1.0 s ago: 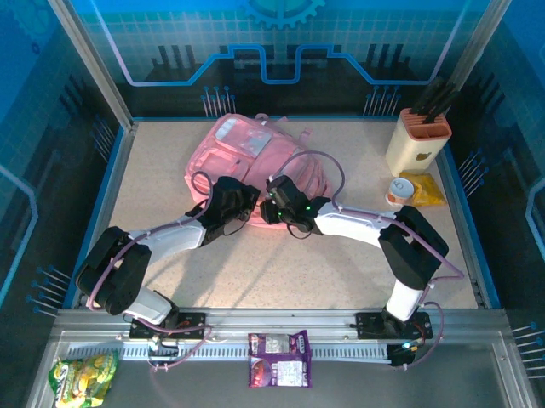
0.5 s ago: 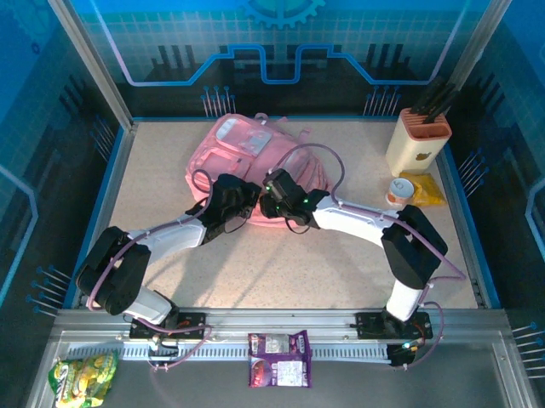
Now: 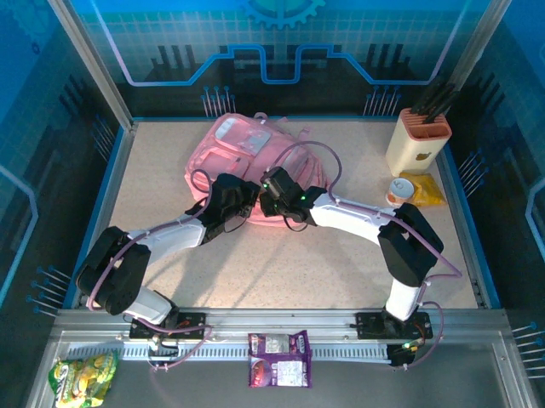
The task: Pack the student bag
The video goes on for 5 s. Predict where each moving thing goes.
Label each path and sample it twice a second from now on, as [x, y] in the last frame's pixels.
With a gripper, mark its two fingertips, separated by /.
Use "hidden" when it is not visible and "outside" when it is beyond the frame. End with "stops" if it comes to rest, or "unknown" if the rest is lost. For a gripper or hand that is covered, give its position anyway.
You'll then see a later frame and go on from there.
pink backpack: [255, 168] [255, 169] [254, 170] [252, 169] [253, 171] [267, 174] [272, 176] stops
robot's left gripper: [259, 189]/[259, 188] [257, 189]/[258, 188] [256, 190]/[257, 189] [255, 190]/[255, 189] [253, 189]/[253, 189] [244, 179]/[246, 176] [242, 197]/[248, 186] [247, 203]/[251, 194] [246, 198]/[246, 198] [244, 195]/[244, 195] [243, 193]/[243, 193]
robot's right gripper: [265, 202]/[271, 201] [270, 202]/[271, 202] [269, 203]/[273, 201] [270, 201]/[270, 200] [289, 198]/[290, 198] [274, 214]/[274, 213] [261, 216]/[261, 216] [261, 216]/[261, 216] [272, 213]/[272, 213] [275, 209]/[275, 209] [270, 209]/[273, 207]

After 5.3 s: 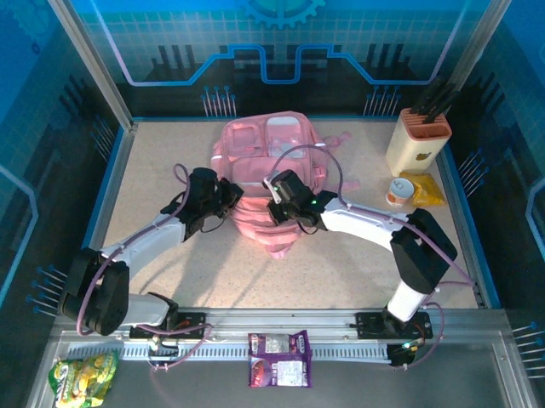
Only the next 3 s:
pink backpack: [270, 176] [260, 176] stops
robot's left gripper: [241, 192]/[241, 192] [213, 181]/[221, 168] [236, 209]/[242, 194] [248, 197]/[248, 197] [240, 197]/[242, 192] [170, 195]/[197, 181] [174, 199]/[203, 197]
robot's right gripper: [275, 205]/[275, 205] [277, 204]/[278, 204] [269, 211]/[269, 211] [273, 210]/[274, 209] [282, 196]/[289, 192] [365, 189]/[396, 192] [352, 197]/[380, 194]

